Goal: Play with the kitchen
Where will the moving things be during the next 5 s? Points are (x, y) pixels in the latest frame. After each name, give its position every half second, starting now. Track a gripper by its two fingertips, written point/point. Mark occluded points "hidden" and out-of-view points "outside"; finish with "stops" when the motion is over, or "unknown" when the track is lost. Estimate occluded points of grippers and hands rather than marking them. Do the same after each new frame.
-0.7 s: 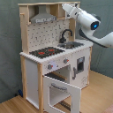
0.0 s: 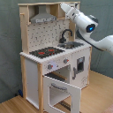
gripper: (62, 3)/(67, 8) (61, 3)/(66, 9) (61, 3)/(65, 10) (61, 3)/(64, 11) (62, 2)/(64, 11) (62, 2)/(63, 12) (61, 3)/(62, 13) (60, 3)/(61, 13) (61, 4)/(61, 13) (62, 6)/(62, 11) (63, 11)/(63, 11)

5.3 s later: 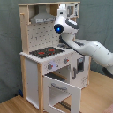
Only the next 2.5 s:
white toy microwave door: (70, 11) (72, 11) (75, 11) (77, 11) (79, 11) (79, 11)
gripper: (64, 13)/(64, 13) (69, 12)/(69, 12) (74, 12)/(74, 12) (77, 14)/(77, 14) (80, 13)/(80, 13) (78, 11)/(78, 16)

